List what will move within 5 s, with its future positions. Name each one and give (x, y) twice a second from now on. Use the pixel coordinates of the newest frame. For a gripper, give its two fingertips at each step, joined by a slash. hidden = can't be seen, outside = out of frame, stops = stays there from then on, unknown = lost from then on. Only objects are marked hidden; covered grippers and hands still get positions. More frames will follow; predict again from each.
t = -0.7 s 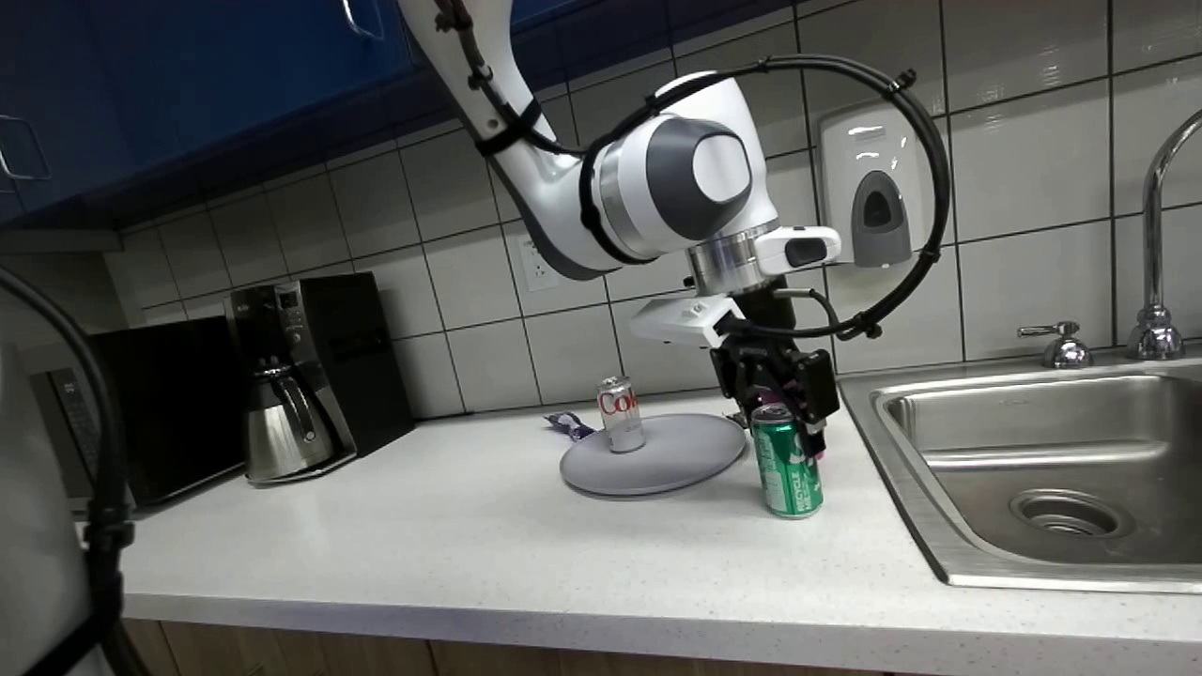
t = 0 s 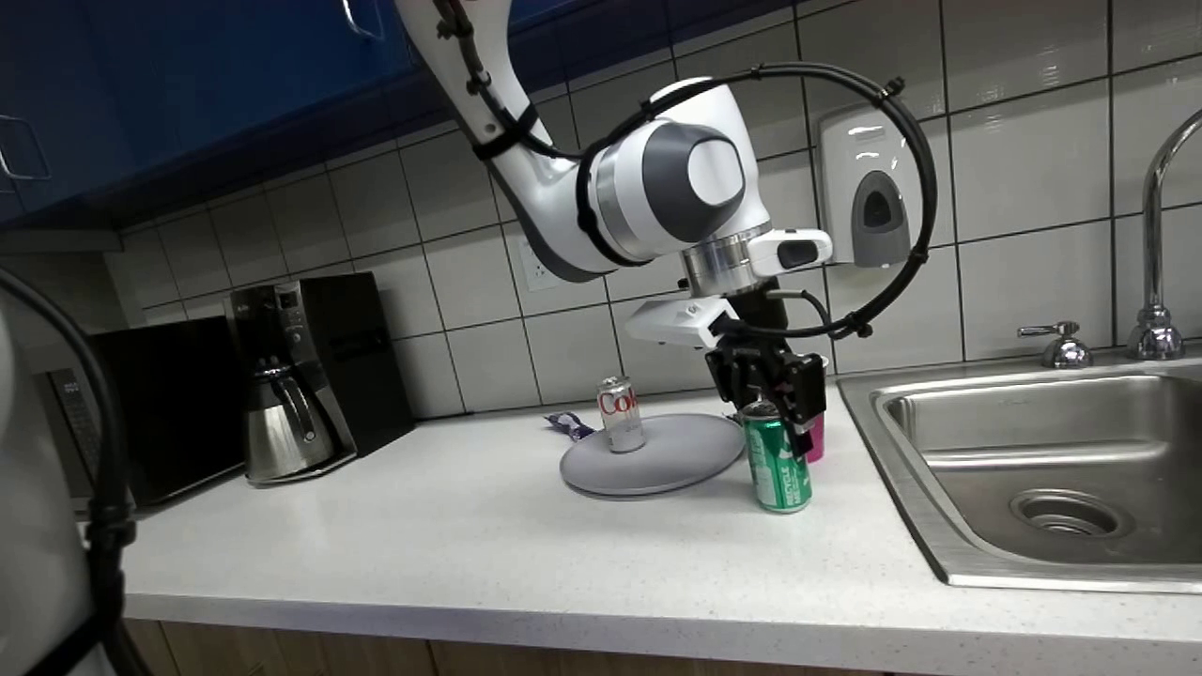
green soda can: (778, 456) (760, 438) (742, 419) (724, 409) (700, 404) (686, 409) (682, 419) stops
gripper: (803, 453)/(761, 441) (783, 438)/(742, 428) (765, 415)/(725, 409) (749, 398)/(711, 395) (719, 393)/(681, 392) (706, 399)/(668, 399) (700, 409)/(662, 410) (704, 408)/(658, 410) (709, 396)/(653, 399) (704, 385)/(648, 389) (683, 373)/(627, 379)

